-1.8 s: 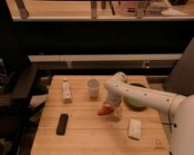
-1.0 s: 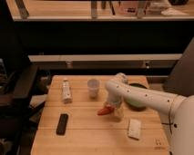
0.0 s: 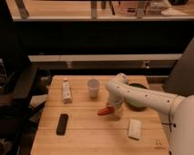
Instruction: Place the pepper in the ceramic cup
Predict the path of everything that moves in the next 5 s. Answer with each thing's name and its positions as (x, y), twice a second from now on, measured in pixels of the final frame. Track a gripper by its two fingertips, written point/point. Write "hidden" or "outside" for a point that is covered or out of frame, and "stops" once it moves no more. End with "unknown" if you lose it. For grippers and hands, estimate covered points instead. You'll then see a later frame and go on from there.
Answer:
red pepper: (106, 111) (107, 114) (108, 113) (108, 110) (107, 105) (106, 101) (105, 97) (103, 94) (103, 91) (102, 89) (102, 87)
robot's right gripper: (119, 115)/(106, 106) (116, 113)/(110, 108) (115, 110)/(113, 108) (115, 107)/(112, 105) (114, 101)/(113, 100) (113, 97)/(112, 96) (111, 93)/(110, 92) (109, 89)/(108, 89) (109, 86)/(107, 86) (108, 84)/(107, 83) (108, 82)/(107, 82)

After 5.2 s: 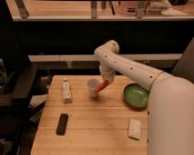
red pepper: (102, 86) (100, 85) (98, 84) (97, 84) (97, 83) (97, 83) (97, 82) stops
robot's right gripper: (107, 81)/(106, 81) (106, 80)/(104, 80) (104, 79)/(102, 79) (102, 78)/(101, 78) (102, 78)/(101, 77) (102, 77)/(101, 77) (102, 77)/(101, 76) stops

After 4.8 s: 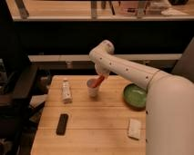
robot's right gripper: (103, 76)/(102, 75) (103, 76)/(102, 75) (103, 75)/(102, 75) (103, 75)/(102, 75) (103, 75)/(102, 75) (103, 75)/(102, 75) (103, 75)/(101, 75) (104, 75)/(101, 74) (102, 75)/(101, 75) (103, 75)/(102, 75) (107, 76)/(98, 74)

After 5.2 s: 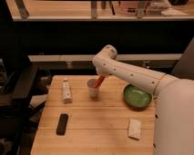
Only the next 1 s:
robot's right gripper: (105, 76)/(99, 74) (108, 76)/(97, 73) (112, 77)/(94, 72)

